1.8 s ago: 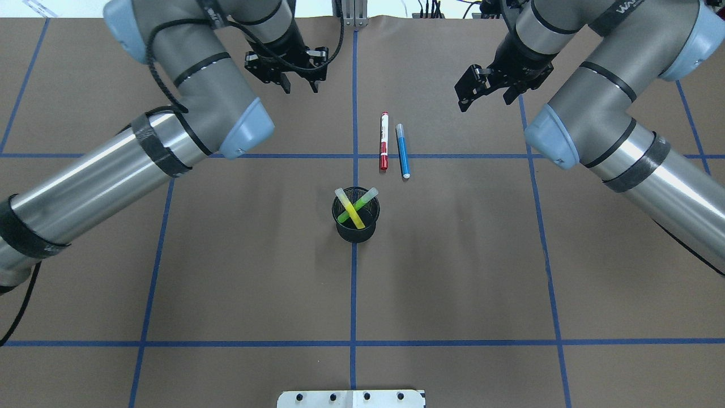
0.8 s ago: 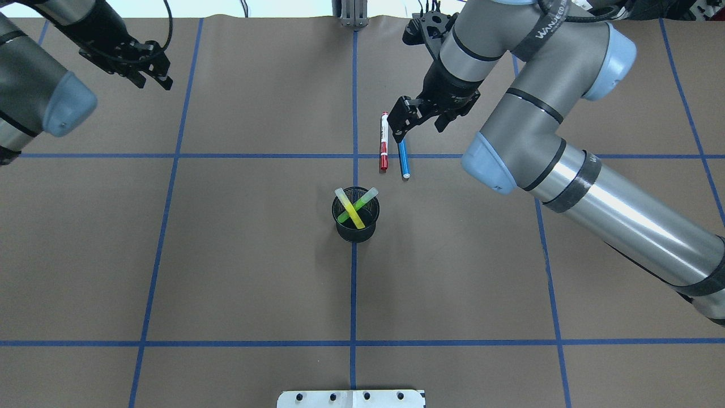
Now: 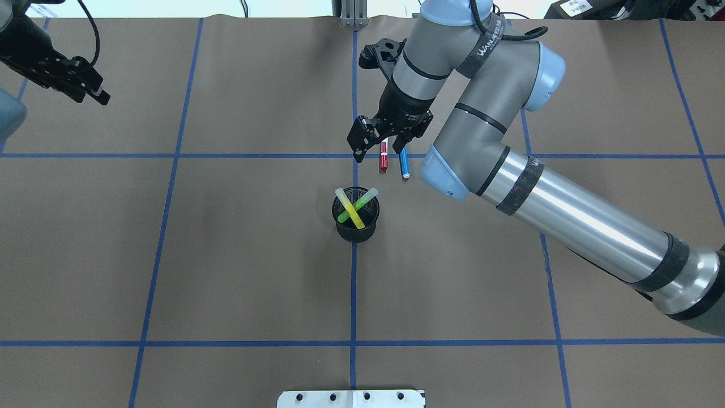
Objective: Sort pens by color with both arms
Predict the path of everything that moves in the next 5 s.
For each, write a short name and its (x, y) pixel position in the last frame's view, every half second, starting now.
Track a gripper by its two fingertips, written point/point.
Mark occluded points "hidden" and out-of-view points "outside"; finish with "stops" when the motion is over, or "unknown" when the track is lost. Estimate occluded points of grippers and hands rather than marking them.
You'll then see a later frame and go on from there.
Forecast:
robot's left gripper: (86, 99)/(109, 101) (81, 98)/(104, 100) (78, 96)/(102, 98) (77, 96)/(101, 98) (77, 96)/(101, 99) (76, 97)/(100, 99) (77, 96)/(101, 99) (72, 94)/(100, 97) (63, 90)/(101, 93) stops
robot's right gripper: (359, 157)/(395, 149) (356, 189)/(389, 179) (360, 195)/(386, 186) (360, 194)/(381, 187) (361, 192)/(377, 187) (361, 191)/(374, 187) (364, 193)/(375, 189) (365, 193)/(375, 190) (364, 193)/(373, 190) stops

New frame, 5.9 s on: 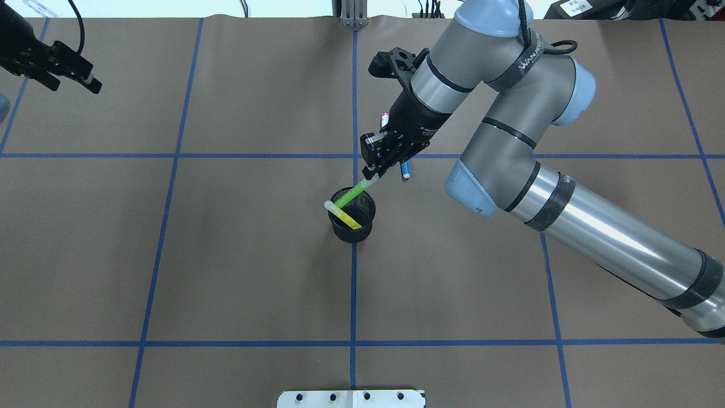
green highlighter pen: (356, 190) (367, 157) (377, 125) (370, 116) (363, 107) (362, 104) (367, 105) (368, 116) (366, 138) stops
robot's left gripper: (61, 87)/(99, 90) (61, 87)/(99, 90) (55, 90)/(94, 94) (31, 107)/(70, 112) (2, 109)/(40, 116) outside/(21, 119) outside/(15, 121) outside/(15, 121) outside/(14, 121) outside/(21, 112) (8, 78)/(51, 76)
robot's right gripper: (367, 175)/(374, 174) (380, 150)/(388, 150) (389, 106)/(397, 107) (391, 82)/(399, 85) (371, 97)/(379, 100) (356, 96)/(364, 99) (367, 98)/(375, 100) (370, 99)/(377, 101) (363, 98)/(383, 103) (377, 100)/(414, 105) (432, 95)/(473, 100)

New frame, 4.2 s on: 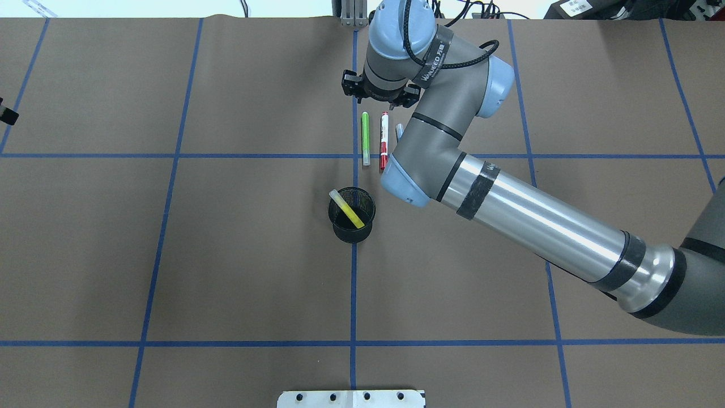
robot's left gripper: outside/(16, 120) outside/(31, 97) (38, 75)/(84, 63) (116, 97)/(162, 68) (181, 119)/(225, 85) (229, 131)/(276, 100) (273, 124)/(317, 97) (299, 155)/(340, 130) (312, 168)/(350, 144) (317, 178)/(352, 154) (322, 192)/(355, 169)
robot's right gripper: (366, 99)/(389, 104) (399, 101)/(439, 107) (464, 85)/(505, 89) (535, 70)/(578, 71) (556, 67)/(600, 68) (560, 69)/(604, 70) (562, 70)/(606, 70) (562, 70)/(606, 70) stops

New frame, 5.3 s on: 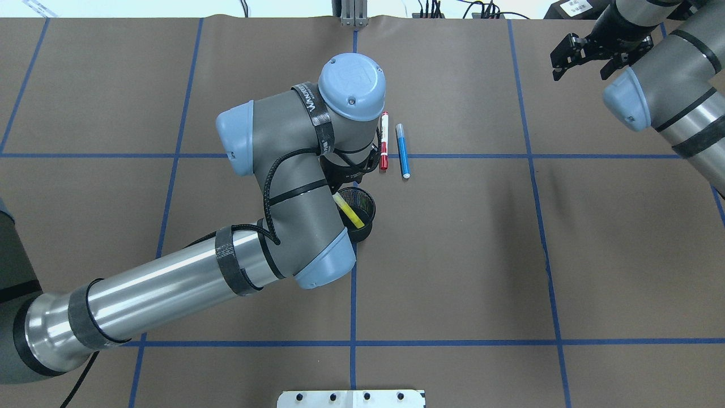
robot's left gripper: (324, 202)/(356, 179) (319, 208)/(347, 188) (325, 214)/(352, 197) (327, 208)/(351, 193) (322, 197)/(347, 183) (323, 197)/(346, 184) (325, 198)/(346, 186) stops

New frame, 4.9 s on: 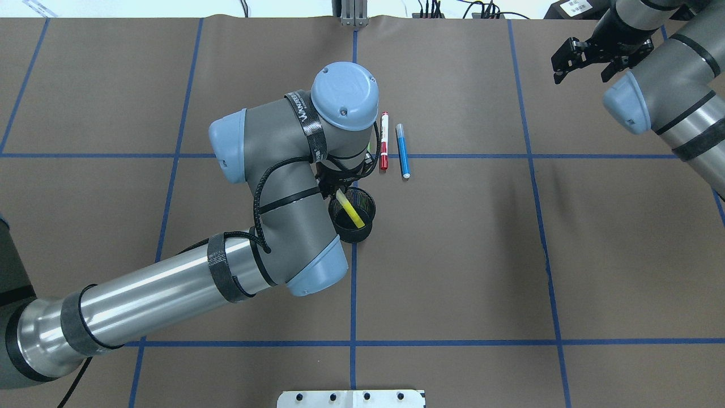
yellow highlighter pen: (349, 207) (349, 210) (354, 209) (343, 176) (332, 142) (327, 109) (331, 77) (334, 66) (334, 82) (331, 97) (334, 101)
robot's left gripper: (333, 194)/(343, 189) (337, 193)/(344, 189) (340, 191)/(348, 188) (326, 157)/(334, 153) (308, 109)/(316, 105) (306, 79)/(313, 75) (310, 58)/(315, 53) (314, 54)/(319, 47) (312, 77)/(315, 71) (313, 87)/(317, 80) (319, 92)/(322, 86)

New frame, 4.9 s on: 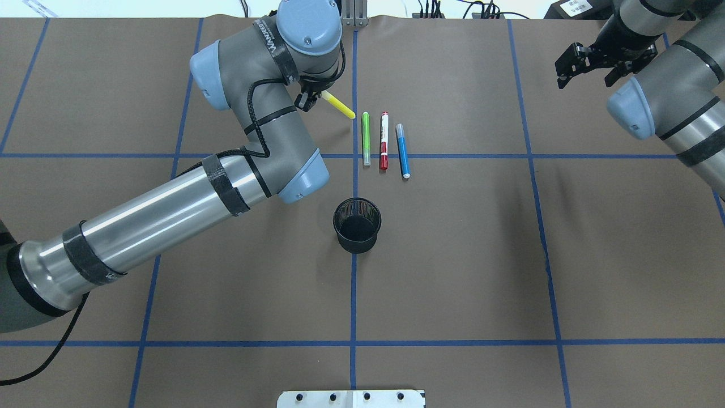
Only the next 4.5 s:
yellow highlighter pen: (334, 102) (334, 96) (335, 98) (332, 115) (330, 121) stops
robot's left gripper: (318, 92)/(321, 86) (319, 88)/(322, 82) (325, 92)/(328, 85) (329, 97)/(334, 89) (328, 99)/(336, 86) (302, 112)/(332, 89) (213, 109)/(260, 95) (116, 89)/(165, 89) outside/(27, 93) outside
robot's right gripper: (561, 85)/(605, 83) (562, 86)/(606, 85) (563, 87)/(606, 85) (563, 87)/(607, 85) (563, 87)/(606, 85) (562, 86)/(606, 85) (563, 88)/(607, 86) (575, 83)/(619, 81) (638, 78)/(679, 74) (709, 80)/outside

